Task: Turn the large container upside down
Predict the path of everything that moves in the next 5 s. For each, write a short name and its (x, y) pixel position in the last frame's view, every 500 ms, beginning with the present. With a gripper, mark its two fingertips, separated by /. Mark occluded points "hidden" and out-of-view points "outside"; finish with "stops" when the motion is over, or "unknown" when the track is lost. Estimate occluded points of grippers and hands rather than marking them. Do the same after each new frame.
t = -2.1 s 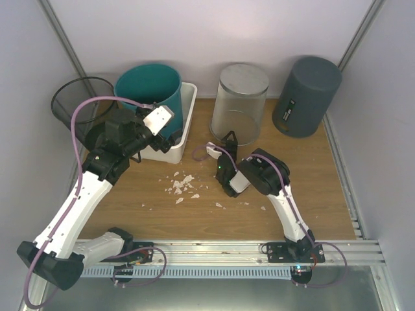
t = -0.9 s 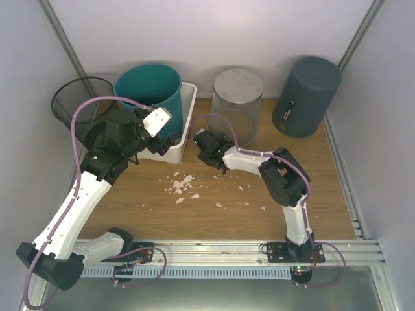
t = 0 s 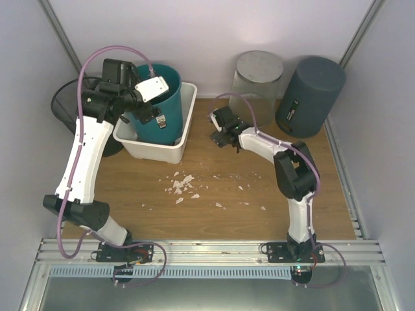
teal plastic bin: (154, 103) (153, 104) (152, 104) (148, 100) (148, 82) (165, 54) (214, 85) (264, 118) (294, 145) (300, 151) (298, 154)
robot's left gripper: (143, 85)/(159, 110) (148, 109)/(156, 128) (149, 112)/(153, 123) (150, 115)/(153, 121) (153, 115)/(154, 117) (173, 95)/(174, 96) (217, 117)/(218, 118) (242, 122)/(242, 122) (267, 144)/(266, 144) (272, 146)/(271, 146) (271, 148)/(269, 147)
robot's right gripper: (219, 136)/(235, 121) (222, 126)/(244, 110) (235, 129)/(260, 115) (235, 134)/(260, 121) (236, 136)/(260, 122) (272, 106)/(307, 98) (329, 106)/(365, 110) (303, 112)/(339, 117) (304, 116)/(339, 122) (296, 117)/(332, 122) (288, 121)/(323, 124)

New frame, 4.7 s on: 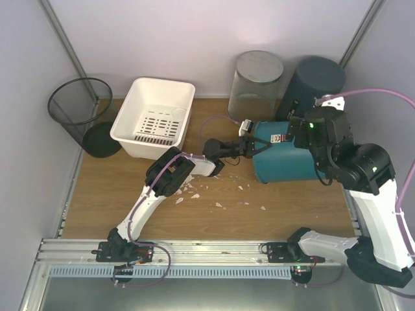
teal plastic bin: (301, 150) (296, 157) (285, 154) (284, 151) (280, 149) (276, 146) (273, 142) (278, 139) (279, 139) (278, 139) (282, 139)
black mesh bin: (86, 116) (86, 116) (86, 116) (86, 116) (83, 115) (79, 115) stops
robot's left gripper: (272, 146)/(272, 146) (267, 149)/(266, 148) (253, 141)/(253, 140) (252, 140)/(251, 139) (247, 141)/(247, 141) (243, 140)/(243, 139) (239, 150)/(238, 146) (237, 166)/(237, 160) (242, 164)/(244, 162) (229, 133)/(238, 142) (151, 97)/(175, 112)
robot's right gripper: (294, 120)/(329, 124) (286, 120)/(321, 123) (279, 120)/(313, 122) (277, 121)/(310, 122) (273, 126)/(305, 126) (292, 125)/(323, 129) (278, 126)/(306, 129) (272, 131)/(300, 133) (276, 131)/(305, 132) (230, 117)/(256, 110) (219, 129)/(241, 121)

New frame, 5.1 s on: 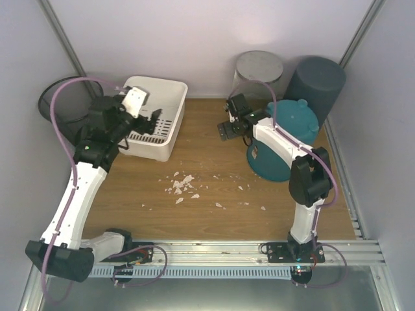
teal plastic bin: (283, 139) (311, 144) (325, 145) stops
black mesh bin: (77, 115) (77, 115) (76, 114) (70, 111) (69, 107) (70, 85) (95, 74) (175, 93) (232, 113) (249, 133) (251, 140)
robot's left gripper: (134, 97)/(160, 110) (78, 93)/(105, 106) (78, 106)/(97, 116) (94, 115)/(96, 116) (92, 111)/(94, 112) (86, 91)/(88, 92) (105, 91)/(107, 92) (155, 98)/(155, 99) (204, 104)/(204, 104) (227, 120)/(227, 120) (225, 125)/(225, 124)
robot's right gripper: (223, 132)/(245, 125) (254, 135)/(278, 131) (268, 142)/(292, 139) (267, 141)/(290, 138) (265, 141)/(288, 138) (265, 139)/(288, 136) (265, 135)/(289, 133) (270, 122)/(295, 119) (312, 111)/(347, 112) (317, 121)/(353, 124) (306, 126)/(340, 129)

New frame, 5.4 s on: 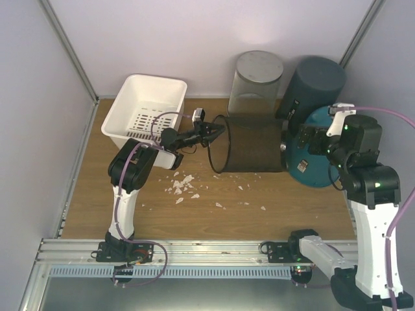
black mesh bin: (250, 144) (251, 141) (250, 141) (255, 137) (256, 136) (251, 133) (247, 132) (248, 135) (251, 134) (257, 133) (258, 133)
white slotted basket: (145, 116) (145, 116) (143, 115) (139, 112) stops
robot's left gripper: (225, 129)/(225, 128) (226, 127)/(225, 125) (221, 127)/(220, 125) (216, 133)/(214, 129) (216, 140)/(215, 134) (215, 149)/(214, 142) (215, 155)/(214, 149) (214, 160)/(217, 155) (219, 161)/(225, 157) (229, 170)/(235, 168) (216, 139)/(221, 142)
robot's right gripper: (301, 126)/(333, 129) (295, 129)/(326, 131) (284, 135)/(312, 135) (280, 133)/(307, 134) (276, 135)/(302, 136) (270, 133)/(295, 133) (257, 136)/(281, 134) (255, 142)/(278, 140) (256, 149)/(279, 147) (263, 146)/(288, 145) (249, 118)/(273, 115)

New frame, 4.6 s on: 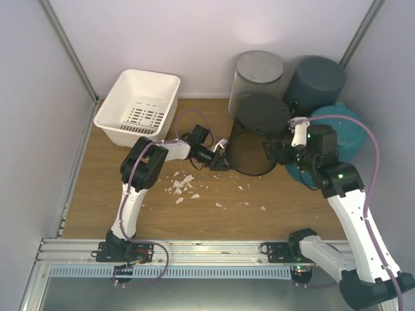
teal plastic bin: (326, 145) (326, 145) (326, 145) (326, 145) (326, 145) (331, 146) (335, 146) stops
black mesh bin: (258, 133) (258, 133) (258, 133) (258, 133) (259, 133) (269, 138) (273, 141) stops
white slotted basket: (138, 110) (138, 110) (138, 110) (138, 110) (138, 110) (138, 110) (138, 112) (135, 120) (134, 124) (134, 124) (139, 121)
robot's left gripper: (228, 170)/(235, 168) (209, 132)/(215, 135) (157, 94)/(171, 102) (133, 117)/(148, 127) (125, 122)/(140, 132) (126, 120)/(141, 131) (128, 119)/(142, 131) (131, 132)/(142, 141) (118, 102)/(135, 118) (148, 122)/(163, 138) (157, 132)/(162, 137)
robot's right gripper: (264, 143)/(289, 141) (246, 116)/(270, 113) (213, 109)/(236, 101) (193, 101)/(216, 93) (204, 113)/(226, 106) (216, 131)/(236, 122) (209, 135)/(230, 125) (222, 104)/(252, 98) (230, 118)/(259, 111) (239, 123)/(269, 118) (245, 133)/(275, 127)

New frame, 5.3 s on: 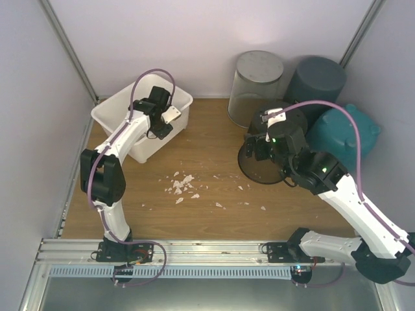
white slotted basket: (143, 117) (155, 115) (173, 105) (172, 119) (179, 118) (191, 122) (183, 127) (183, 148) (179, 154) (173, 154) (174, 155)
robot's left gripper: (161, 129)/(162, 131) (170, 118)/(171, 120) (152, 107)/(153, 107) (152, 105)/(151, 104) (163, 106)/(162, 105) (170, 112)/(169, 111) (158, 123)/(156, 120) (160, 154)/(157, 141) (152, 152)/(148, 140) (146, 148)/(149, 136) (142, 153)/(153, 146)
robot's right gripper: (245, 135)/(275, 130) (247, 137)/(276, 131) (250, 138)/(280, 133) (245, 141)/(274, 137) (238, 143)/(266, 138) (237, 143)/(265, 138) (234, 144)/(261, 138) (230, 145)/(257, 139) (227, 146)/(253, 140) (200, 154)/(223, 145) (186, 163)/(209, 154)

